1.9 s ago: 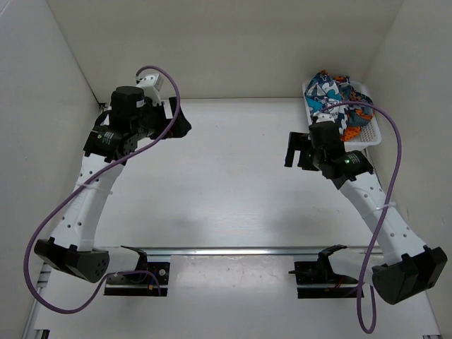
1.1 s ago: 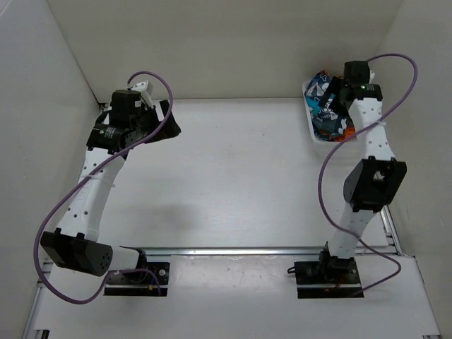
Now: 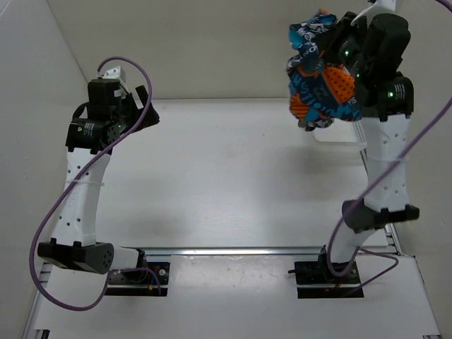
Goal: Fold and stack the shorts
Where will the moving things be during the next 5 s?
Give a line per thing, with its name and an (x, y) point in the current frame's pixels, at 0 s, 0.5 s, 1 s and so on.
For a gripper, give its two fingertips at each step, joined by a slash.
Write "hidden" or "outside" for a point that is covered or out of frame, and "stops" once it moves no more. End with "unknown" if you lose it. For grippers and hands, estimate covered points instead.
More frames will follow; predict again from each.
colorful patterned shorts: (325, 74) (242, 166) (224, 186) (221, 178) (257, 164) (255, 179) (253, 181) (253, 166) (236, 125) (233, 139) (237, 155)
robot's left gripper: (132, 124)/(157, 115) (121, 125)/(147, 116) (172, 214)/(193, 204) (194, 179)/(194, 179) (187, 116)/(202, 112) (191, 187)/(192, 187) (184, 222)/(203, 215) (201, 196)/(201, 196) (171, 93)/(171, 93) (165, 199)/(183, 189) (175, 210)/(193, 199)
robot's right gripper: (318, 37)/(318, 37) (216, 138)/(238, 136) (247, 200)/(271, 198) (238, 194)/(238, 194) (288, 126)/(291, 126) (283, 154)/(292, 155) (289, 214)/(309, 229) (291, 206)/(291, 206) (295, 80)/(295, 80) (294, 178)/(311, 187) (307, 193)/(310, 195)

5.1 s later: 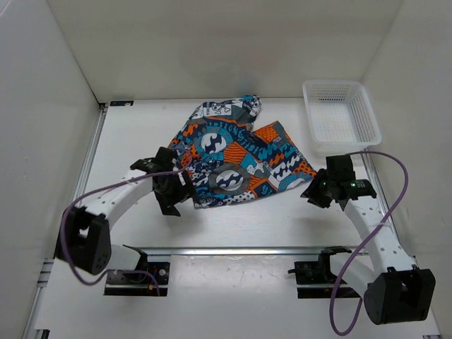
colorful patterned shorts: (237, 155) (237, 155) (239, 150) (246, 129) (242, 136) (240, 139) (238, 139) (233, 138) (229, 142) (228, 143) (203, 149)
white plastic basket: (341, 116) (340, 115) (338, 113) (339, 125) (326, 145) (320, 155) stops
robot's left gripper: (180, 214)/(199, 203) (200, 208)/(200, 208) (185, 145)/(185, 145) (179, 129)/(179, 129) (184, 144)/(184, 144) (194, 167)/(209, 161) (200, 176)/(210, 172) (182, 160)/(182, 160) (139, 132)/(149, 125) (185, 167)/(198, 162) (152, 146)/(152, 146)
robot's right gripper: (302, 195)/(308, 200) (297, 190)/(309, 203) (291, 163)/(291, 163) (295, 90)/(295, 90) (290, 128)/(290, 128) (286, 126)/(286, 126) (284, 128)/(284, 128) (278, 134)/(278, 134) (237, 157)/(237, 157) (252, 155)/(252, 155) (248, 178)/(248, 178)

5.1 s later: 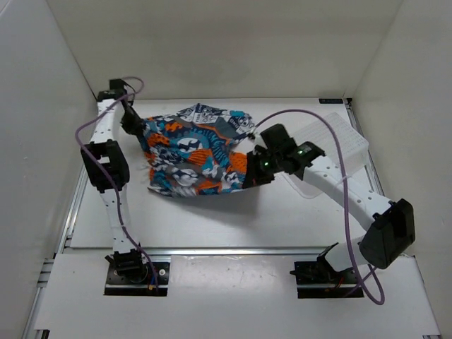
colorful patterned shorts: (194, 150) (184, 168) (190, 167) (191, 167) (186, 154) (171, 132) (206, 150) (209, 174) (193, 176) (190, 181) (186, 197)
robot's left gripper: (143, 135)/(143, 135) (122, 160)/(139, 149) (143, 216)/(151, 208) (146, 215)/(153, 206) (143, 172)/(143, 172) (117, 110)/(117, 110) (115, 119)/(115, 119) (136, 124)/(136, 124) (144, 124)/(144, 124) (140, 126)/(140, 126) (129, 161)/(129, 161)
robot's right gripper: (242, 186)/(242, 186) (230, 219)/(230, 219) (242, 200)/(242, 200) (239, 197)/(239, 197) (240, 174)/(240, 174) (255, 113)/(255, 113) (336, 91)/(336, 91) (260, 81)/(260, 81) (240, 105)/(240, 105) (228, 127)/(228, 127) (210, 220)/(210, 220)

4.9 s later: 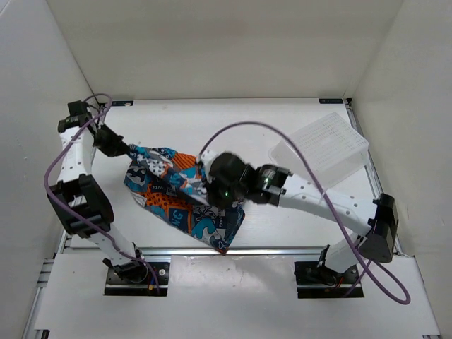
colorful patterned shorts: (186, 195) (186, 205) (186, 206) (185, 206) (196, 177) (198, 172) (198, 168) (174, 159) (182, 155) (182, 165) (180, 162)
robot's left gripper: (130, 151)/(130, 151) (111, 190)/(124, 169) (120, 198)/(133, 180) (120, 193)/(133, 176) (118, 189)/(131, 172) (129, 209)/(143, 191) (143, 192)/(143, 192) (110, 156)/(112, 154) (142, 130)/(145, 130) (118, 177)/(121, 176) (125, 180)/(127, 179)
robot's right gripper: (209, 203)/(209, 203) (211, 252)/(229, 233) (238, 226)/(259, 227) (232, 224)/(233, 224) (240, 159)/(240, 159) (226, 147)/(246, 150) (233, 125)/(254, 127) (247, 145)/(269, 147) (246, 153)/(267, 154) (208, 157)/(208, 157) (172, 191)/(172, 191)

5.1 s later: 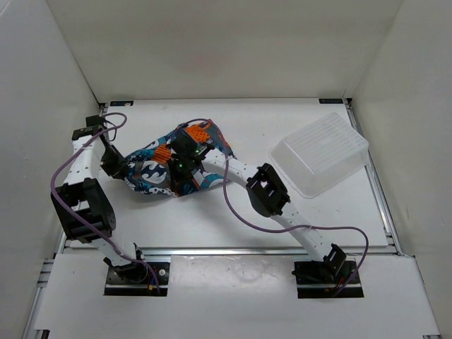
colorful patterned shorts: (179, 161) (180, 162) (179, 162) (179, 164) (192, 174) (199, 179) (203, 177) (203, 176) (206, 175) (216, 173) (222, 170)
robot's left gripper: (125, 178)/(127, 177) (118, 170)/(120, 169) (116, 165)/(118, 163) (116, 151)/(118, 150) (166, 147)/(168, 147) (198, 168)/(201, 168) (194, 158)/(217, 162) (169, 149)/(182, 146) (176, 161)/(176, 161) (185, 171)/(185, 171) (200, 171)/(200, 171)
robot's right gripper: (173, 189)/(173, 189) (204, 137)/(222, 137) (212, 155)/(227, 155) (222, 176)/(222, 176) (219, 186)/(219, 186) (219, 186)/(219, 186) (225, 185)/(244, 185) (229, 182)/(246, 181) (203, 161)/(203, 161) (234, 160)/(234, 160) (228, 157)/(228, 157)

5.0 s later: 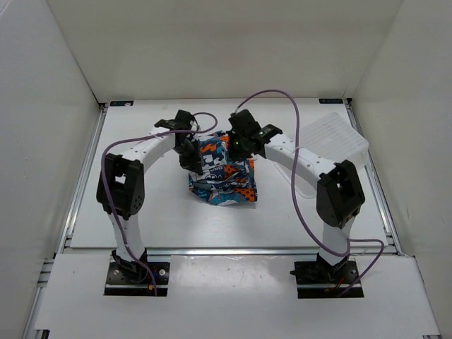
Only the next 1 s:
robot's left gripper: (201, 173)/(201, 173) (201, 180)/(201, 179) (139, 141)/(164, 132)
robot's right gripper: (228, 160)/(228, 160) (236, 177)/(237, 177) (271, 142)/(299, 145)

